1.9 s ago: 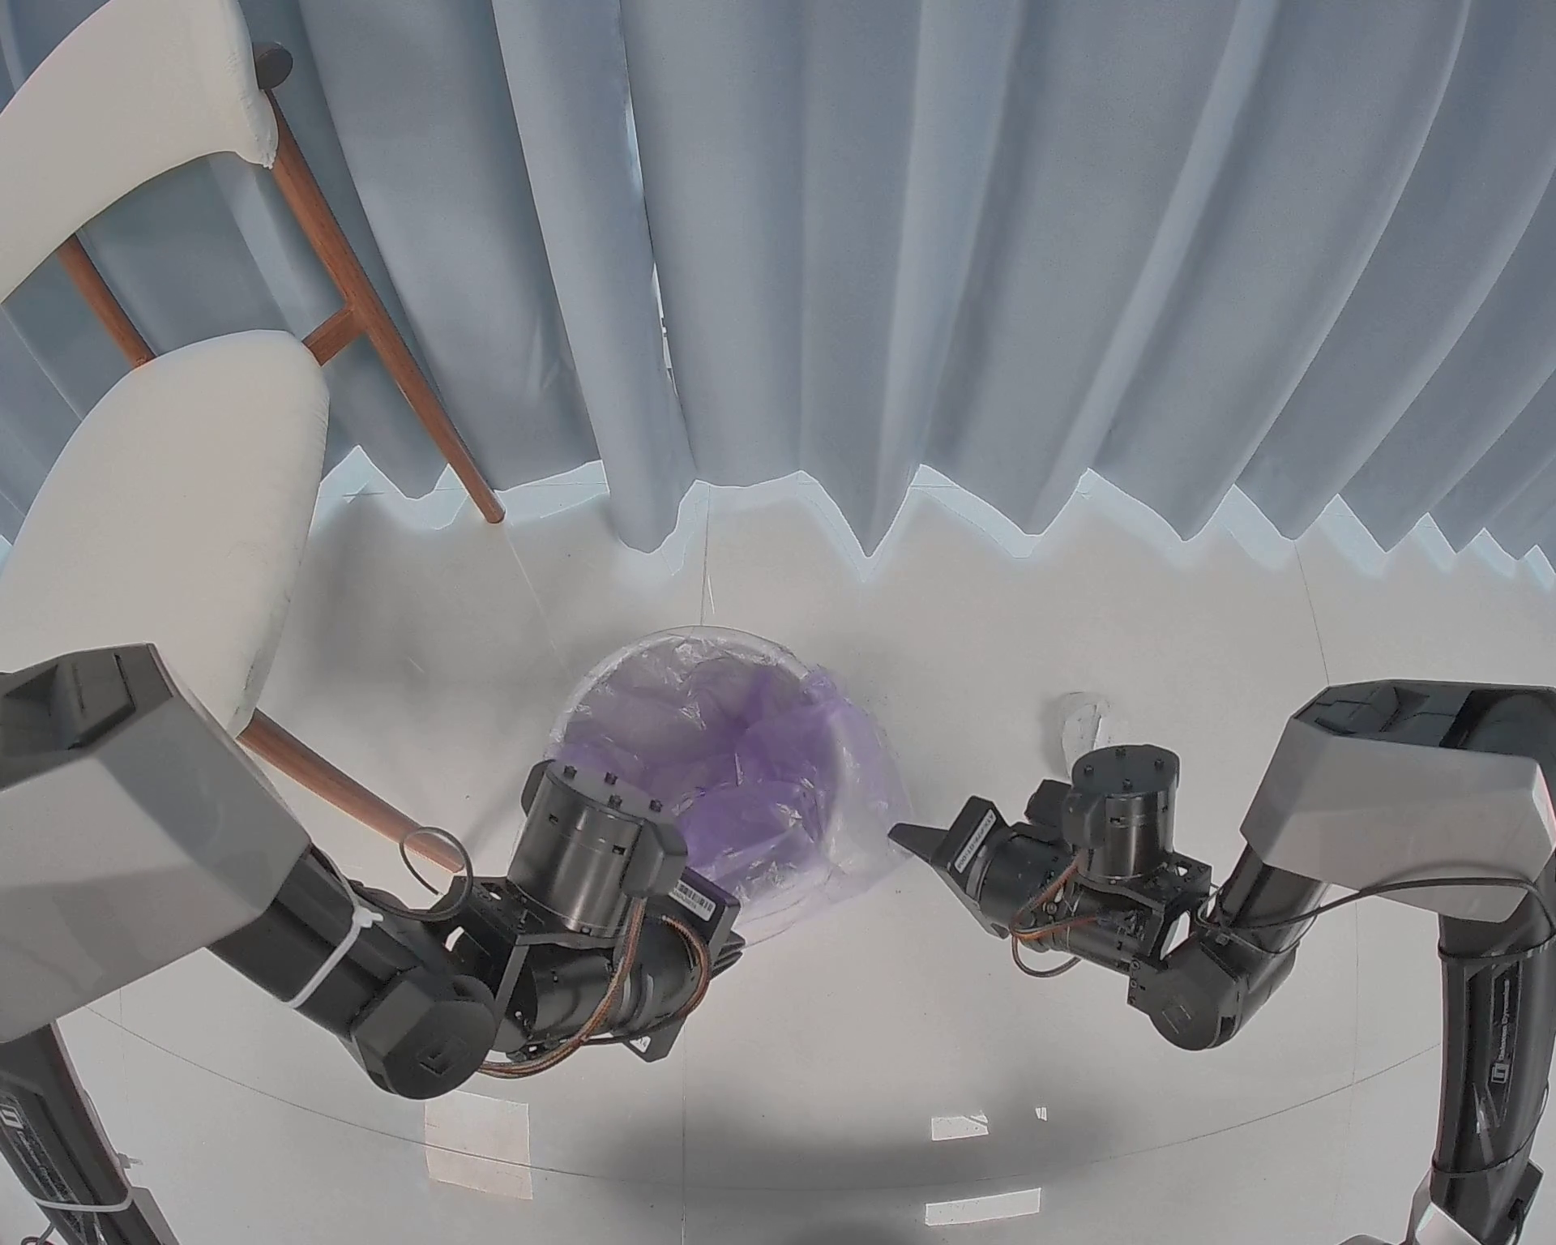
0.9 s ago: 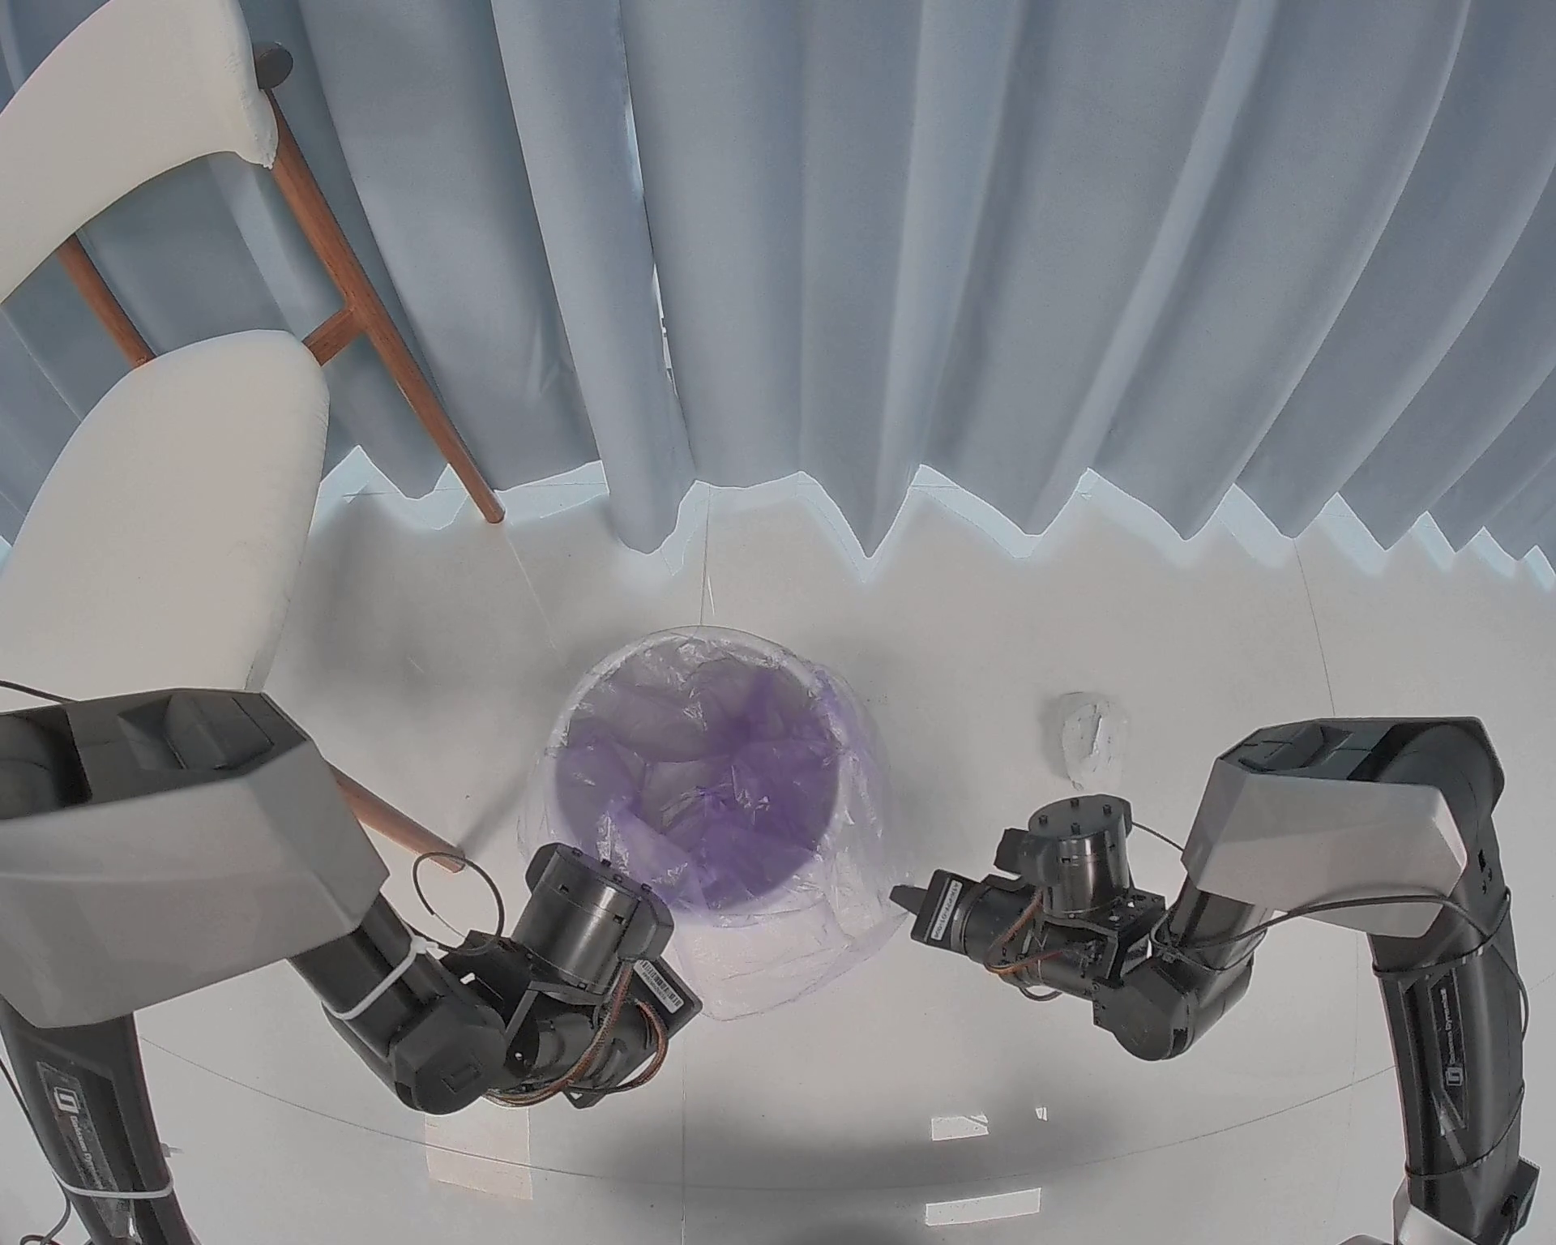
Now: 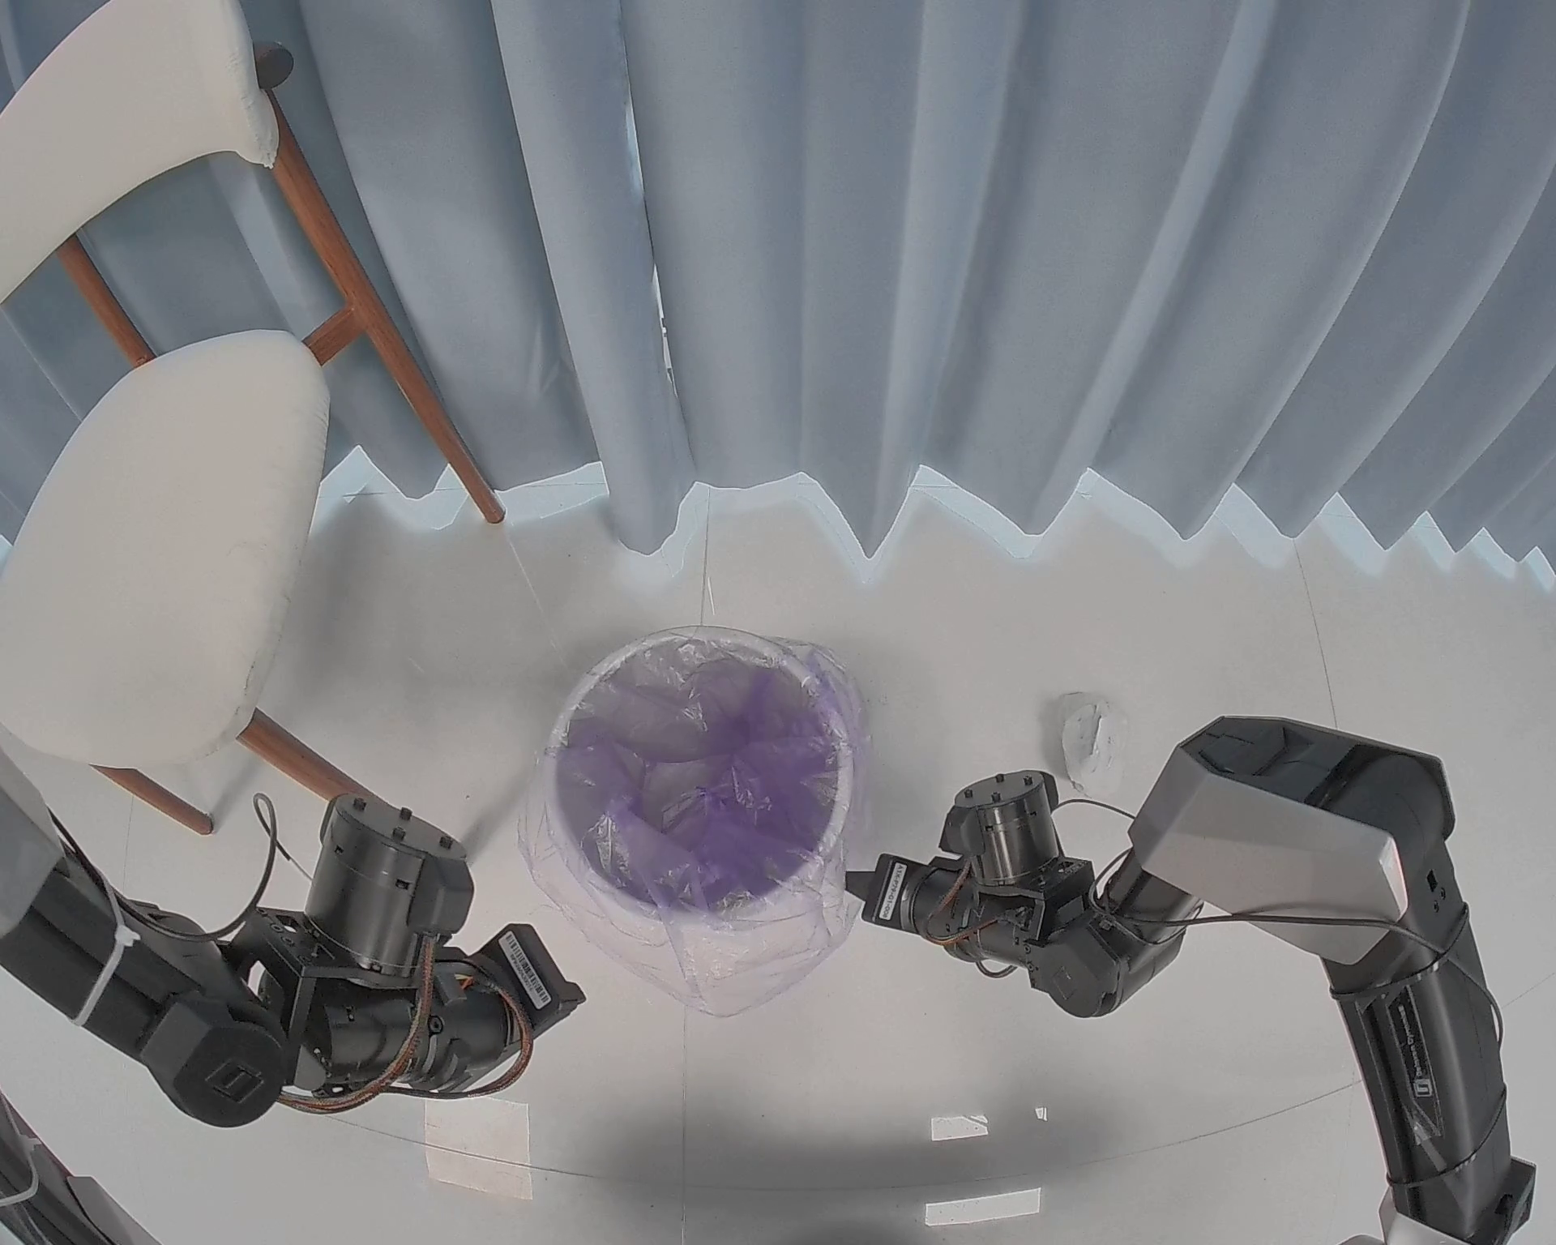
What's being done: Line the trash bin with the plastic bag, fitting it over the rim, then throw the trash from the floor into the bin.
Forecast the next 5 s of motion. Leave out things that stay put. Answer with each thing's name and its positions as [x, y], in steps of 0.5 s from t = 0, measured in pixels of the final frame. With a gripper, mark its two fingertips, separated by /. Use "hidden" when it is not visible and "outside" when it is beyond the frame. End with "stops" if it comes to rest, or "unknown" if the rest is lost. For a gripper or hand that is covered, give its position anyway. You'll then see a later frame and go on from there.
robot's left gripper: [567, 1007]/[580, 997] [560, 992]/[648, 920] [593, 974]/[599, 970] [598, 980]/[602, 977] [596, 954]/[602, 953] [584, 973]/[598, 970] [494, 1010]/[602, 997] [406, 990]/[522, 976] [348, 948]/[457, 921] [331, 937]/[437, 906] [326, 932]/[431, 898]
robot's right gripper: [847, 882]/[883, 892] [822, 872]/[908, 895] [827, 855]/[913, 879] [870, 831]/[954, 860] [920, 807]/[1003, 842] [963, 791]/[1044, 830] [971, 801]/[1053, 840] [901, 837]/[983, 866] [894, 846]/[908, 852] [902, 862]/[907, 864] [894, 851]/[899, 853]

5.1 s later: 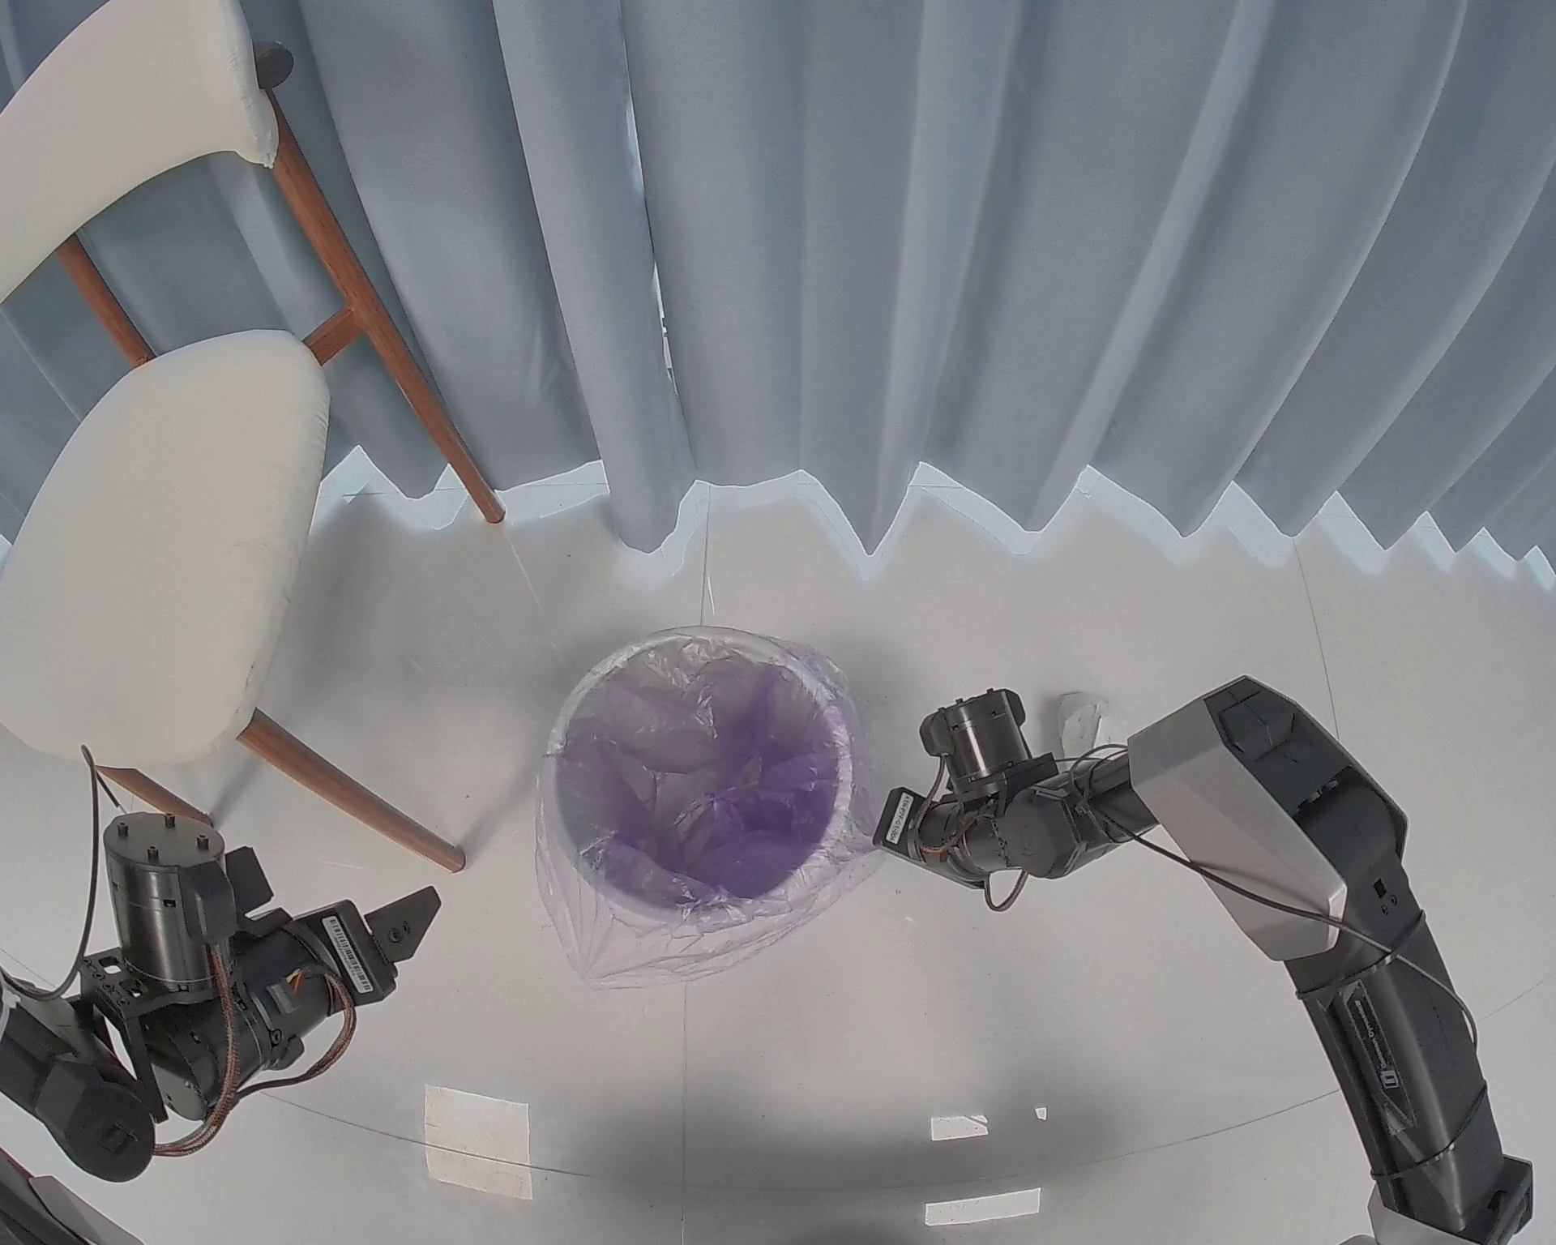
white round trash bin: [700, 776] [700, 776] [700, 776] [700, 776] [697, 778] [691, 789] [732, 807] [810, 849] [856, 858] [832, 840] [796, 863]
purple plastic bag: [705, 798] [705, 798] [705, 798] [705, 798] [701, 799] [694, 806] [734, 824] [810, 861] [856, 871] [836, 853] [799, 880]
robot's left gripper: [327, 932]/[432, 899] [349, 939]/[454, 909] [354, 927]/[458, 895] [338, 920]/[443, 885] [333, 920]/[437, 885] [333, 918]/[437, 883] [339, 917]/[443, 883] [343, 923]/[449, 889] [346, 927]/[451, 894] [359, 935]/[467, 905] [388, 957]/[495, 925]
robot's right gripper: [889, 846]/[901, 851] [873, 820]/[959, 866] [874, 768]/[959, 838] [782, 794]/[884, 860] [756, 818]/[858, 874] [806, 841]/[821, 846] [863, 791]/[878, 789] [894, 773]/[903, 763] [907, 778]/[915, 768] [820, 815]/[896, 760] [806, 769]/[888, 717]

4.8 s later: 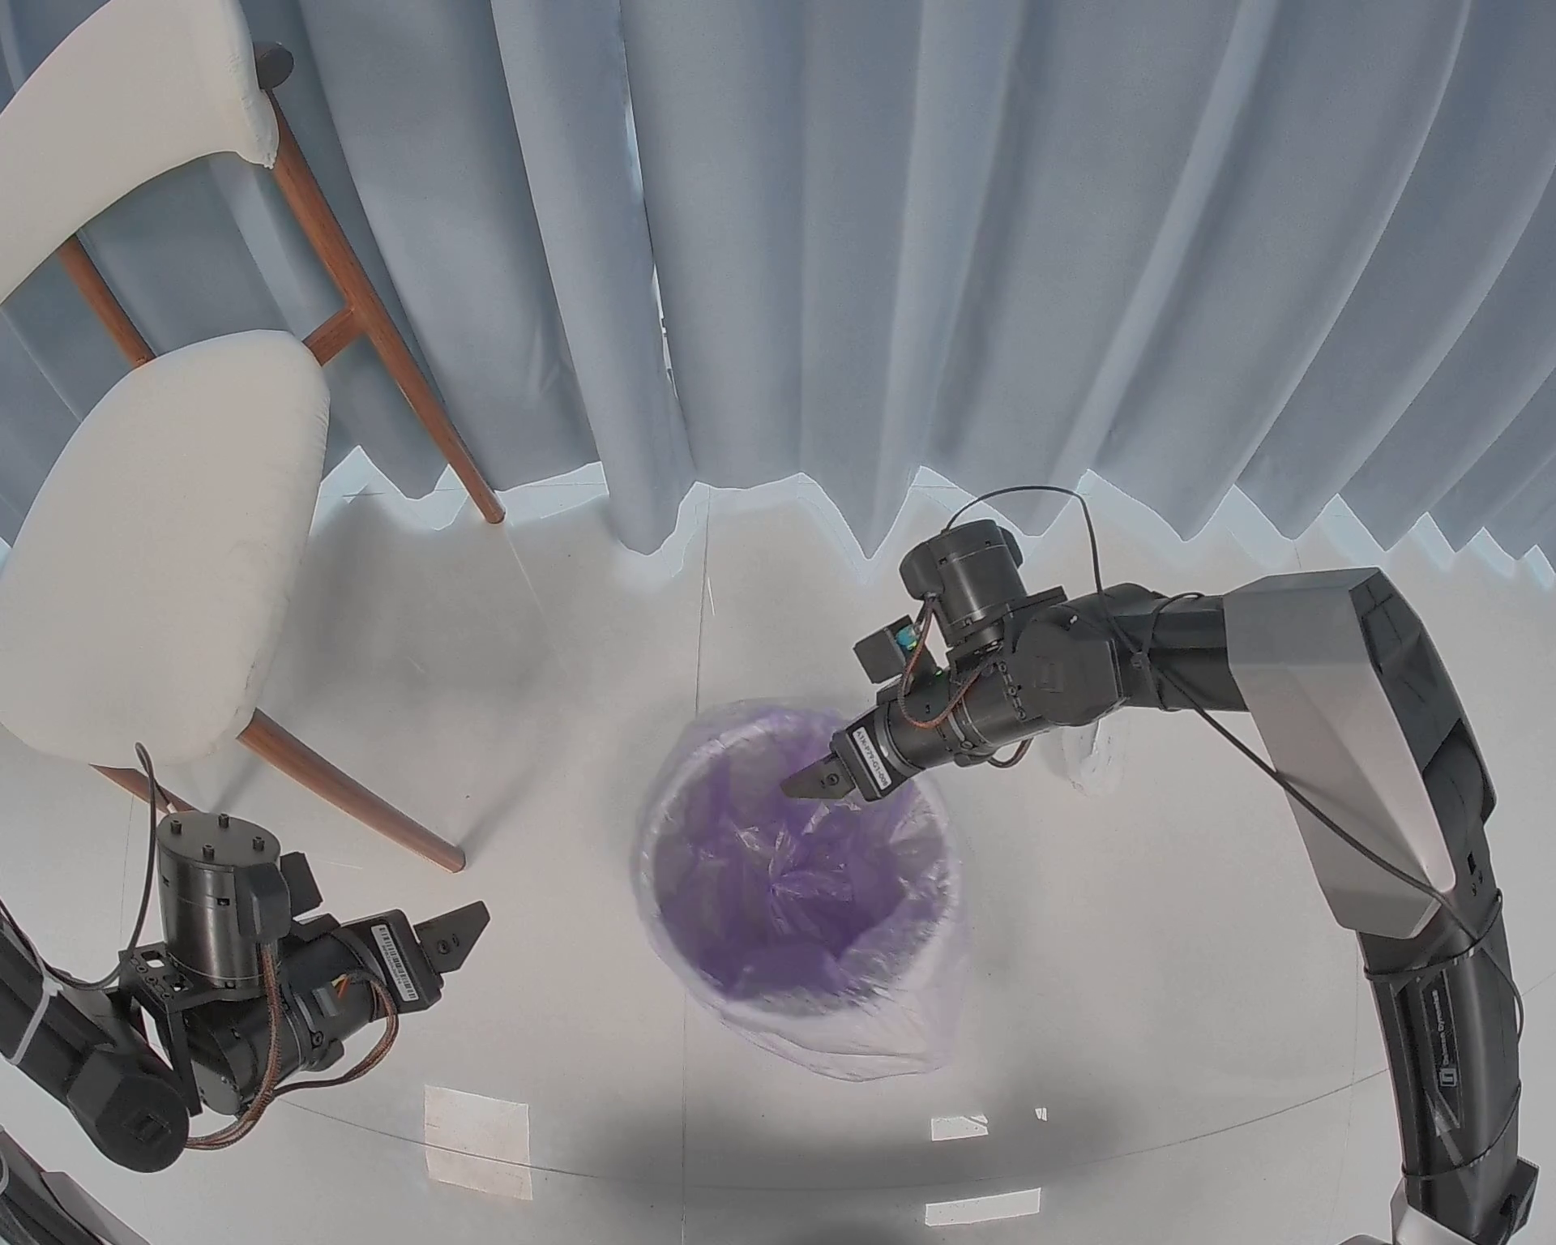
robot's left gripper: [371, 940]/[481, 913] [438, 1001]/[544, 970] [522, 968]/[633, 965] [558, 981]/[664, 997] [604, 983]/[711, 1002] [640, 1002]/[748, 1030] [595, 971]/[700, 988] [541, 938]/[642, 944] [563, 901]/[621, 902] [592, 915]/[597, 915] [613, 875]/[618, 875]
robot's right gripper: [793, 791]/[873, 734] [838, 729]/[929, 703] [949, 622]/[1041, 653] [1004, 524]/[1088, 571] [1016, 516]/[1100, 563] [1019, 515]/[1102, 563] [1020, 513]/[1103, 561] [1018, 513]/[1102, 561] [1021, 499]/[1105, 546] [1024, 448]/[1107, 498] [1037, 489]/[1120, 538]

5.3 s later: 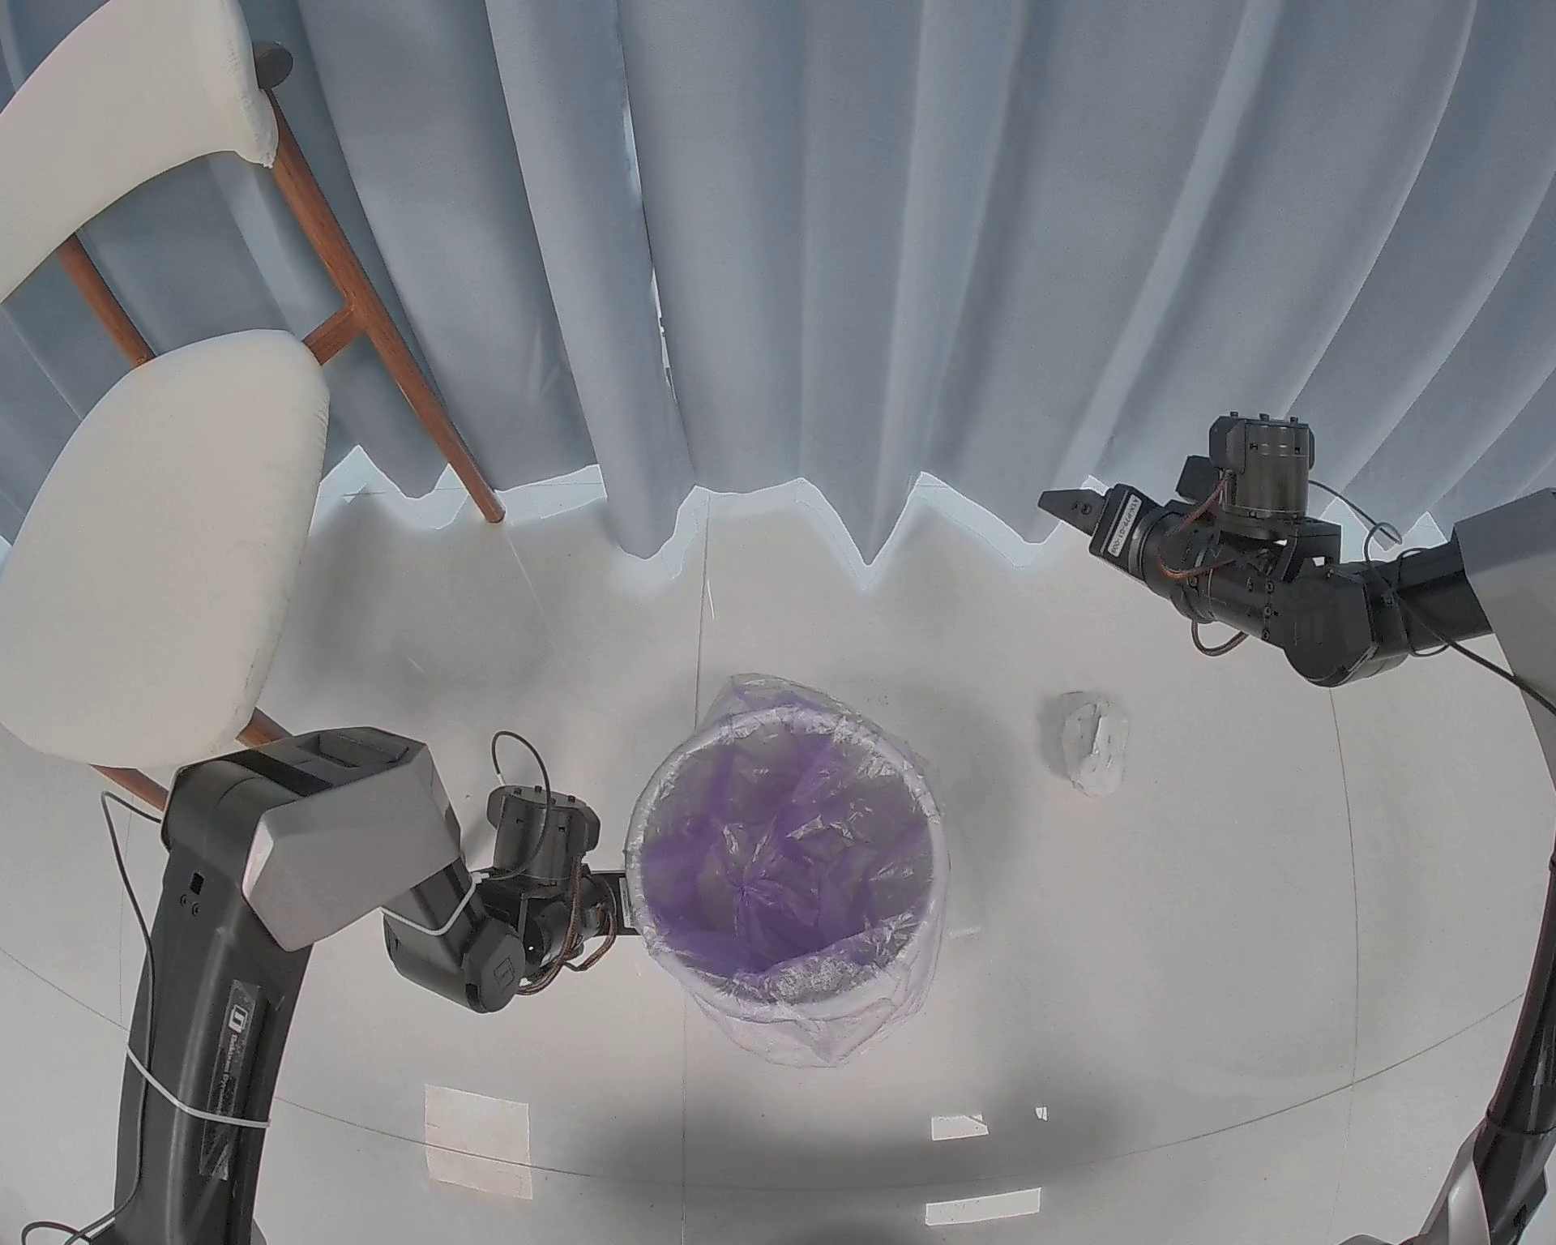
robot's left gripper: [595, 882]/[637, 882] [516, 948]/[620, 953] [412, 901]/[530, 908] [313, 831]/[415, 837] [262, 782]/[359, 798] [233, 741]/[326, 758] [221, 716]/[314, 733] [221, 716]/[317, 735] [220, 722]/[318, 744] [213, 737]/[314, 761] [209, 752]/[311, 777]
robot's right gripper: [1048, 510]/[1130, 557] [1055, 573]/[1138, 618] [1075, 729]/[1160, 752] [1117, 751]/[1198, 760] [1087, 710]/[1165, 721] [1063, 787]/[1138, 796] [1093, 944]/[1100, 944] [1165, 885]/[1171, 885] [1130, 812]/[1143, 812] [1069, 704]/[1153, 701] [1055, 739]/[1136, 736]

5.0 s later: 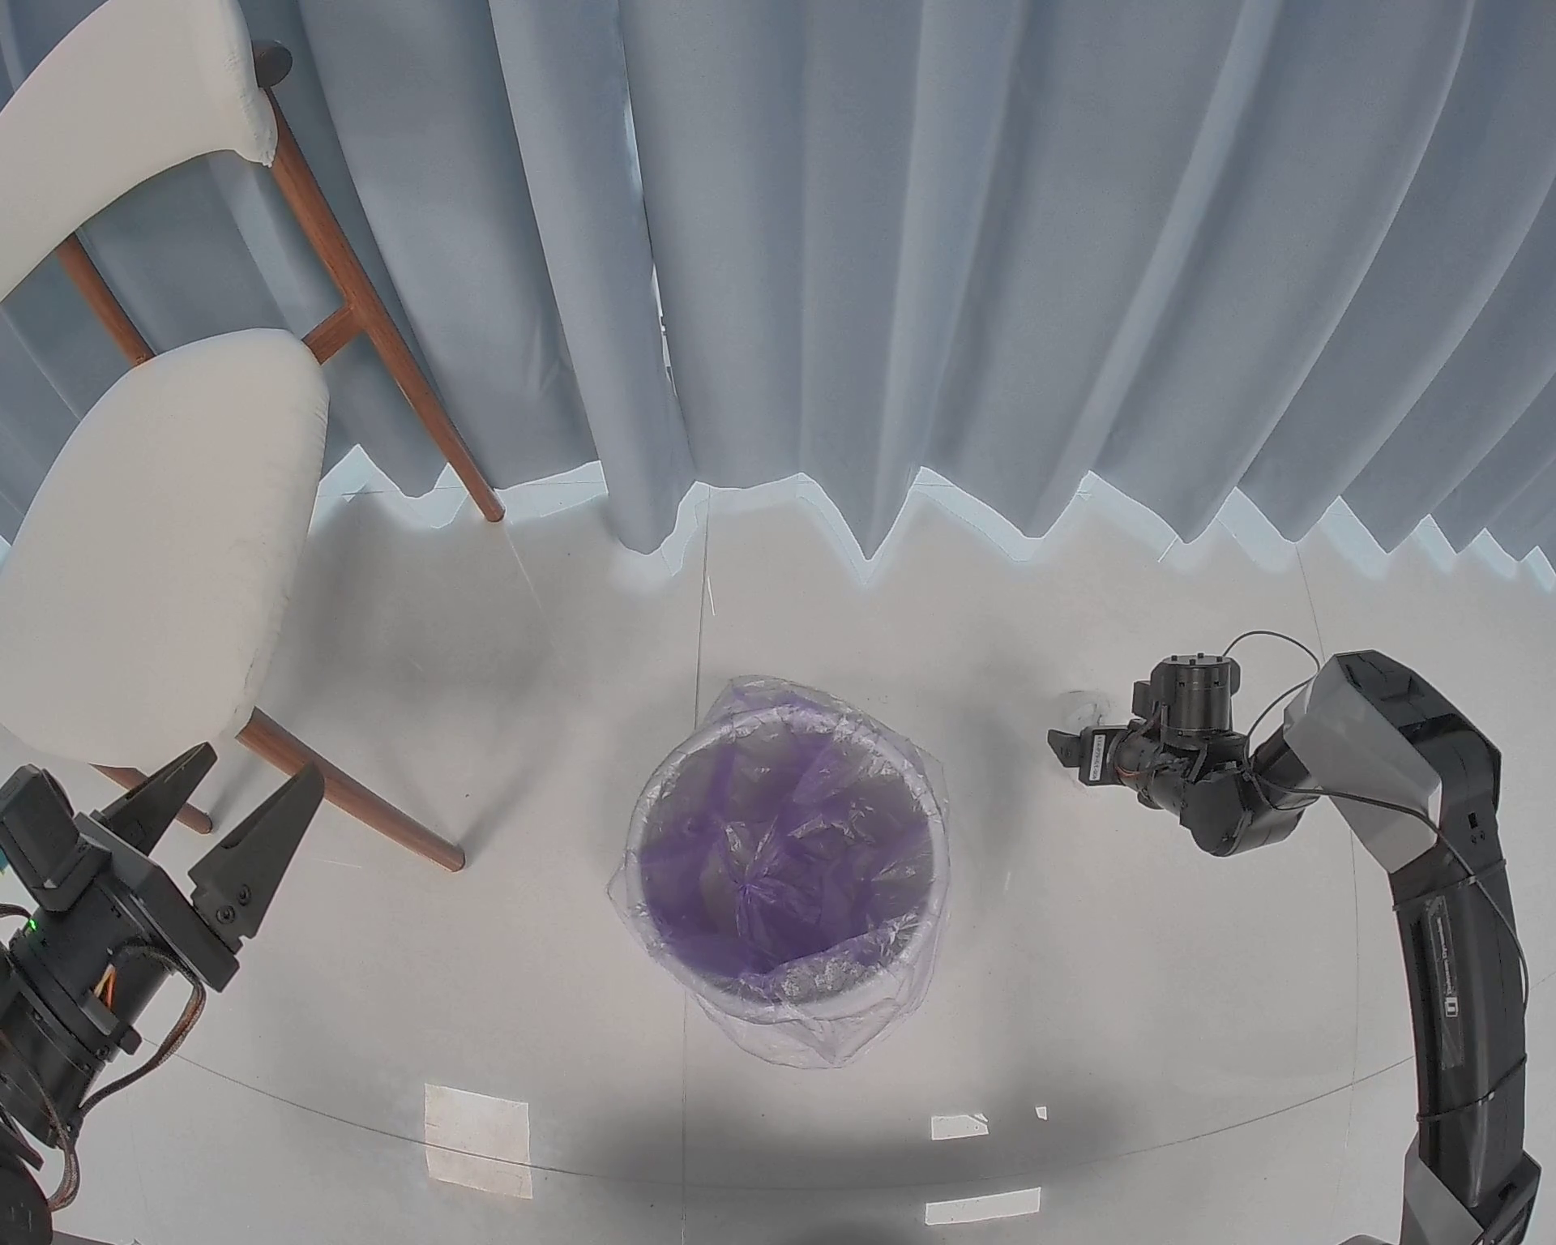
crumpled white paper: [1092, 742] [1092, 734] [1126, 695] [1152, 735] [1000, 771] [796, 775] [776, 831] [786, 856] [783, 895] stops
robot's left gripper: [209, 752]/[311, 777] [204, 754]/[306, 778] [189, 739]/[297, 775] [134, 713]/[244, 743] [59, 707]/[164, 717] [36, 719]/[140, 727] [43, 743]/[148, 756] [44, 747]/[149, 760] [39, 758]/[142, 774] [44, 854]/[149, 891] [65, 975]/[175, 1031]
robot's right gripper: [1055, 739]/[1136, 736] [1095, 734]/[1102, 734] [1136, 696]/[1143, 697] [1196, 715]/[1204, 715] [1024, 777]/[1033, 774] [815, 789]/[824, 786] [799, 839]/[808, 835] [777, 845]/[855, 819] [872, 707]/[977, 681] [1264, 613]/[1346, 602] [1474, 867]/[1542, 821]

